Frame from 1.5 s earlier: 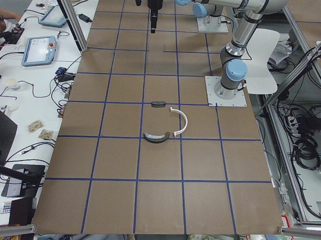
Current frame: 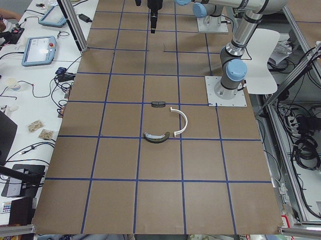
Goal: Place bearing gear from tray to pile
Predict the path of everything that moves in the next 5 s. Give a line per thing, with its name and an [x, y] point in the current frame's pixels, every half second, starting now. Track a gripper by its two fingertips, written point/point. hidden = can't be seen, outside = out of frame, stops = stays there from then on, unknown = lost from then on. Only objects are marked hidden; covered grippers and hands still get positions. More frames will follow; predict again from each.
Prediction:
small black bearing gear: hidden hidden hidden hidden hidden hidden hidden [145, 44] [144, 50] [143, 58] [142, 61]
robot's right gripper: outside outside outside outside outside outside [147, 28]/[146, 26] [147, 42]/[146, 40] [148, 41]/[144, 35] [146, 16]/[142, 10] outside

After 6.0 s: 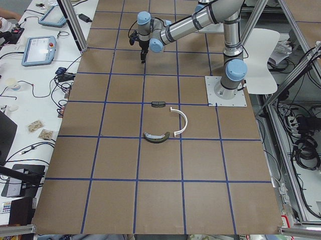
small black bearing gear: [142, 61] [142, 64] [141, 64] [142, 63] [143, 75] [144, 94] [145, 113] [151, 119] [157, 118] stops
robot's left gripper: [144, 62]/[146, 54] [142, 65]/[144, 57] [142, 66]/[144, 59] [142, 64]/[143, 62] [138, 73]/[139, 70] [134, 96]/[135, 94] [145, 120]/[146, 117] [157, 119]/[158, 116] [156, 120]/[158, 111] [148, 112]/[151, 101] [138, 99]/[142, 88]
robot's right gripper: outside outside outside outside outside outside outside outside outside outside [144, 30]/[144, 28]

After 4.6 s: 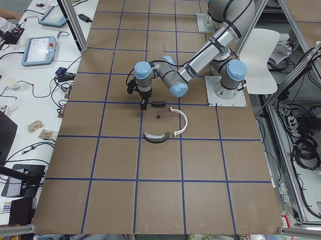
small black bearing gear: hidden hidden hidden hidden hidden hidden [148, 53] [149, 51] [148, 51] [147, 52] [141, 59]
robot's left gripper: [146, 110]/[149, 98] [137, 98]/[142, 87] [136, 90]/[141, 79] [135, 87]/[141, 76] [137, 83]/[141, 72] [141, 65]/[143, 55] [149, 53]/[150, 45] [149, 52]/[150, 45] [147, 53]/[148, 47] [148, 53]/[148, 51] [144, 55]/[144, 53]
robot's right gripper: outside [144, 34]/[145, 33] [148, 47]/[148, 46] [149, 50]/[149, 46] [144, 32]/[144, 25] outside outside outside outside stops

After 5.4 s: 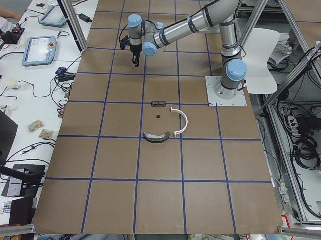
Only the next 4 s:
small black bearing gear: [136, 65] [143, 82] [150, 99] [156, 112] stops
robot's left gripper: [136, 78]/[137, 75] [142, 105]/[144, 102] [154, 115]/[155, 112] [158, 112]/[159, 109] [157, 113]/[158, 110] [156, 114]/[157, 111] [150, 111]/[153, 101] [142, 73]/[146, 64] [151, 37]/[154, 28]

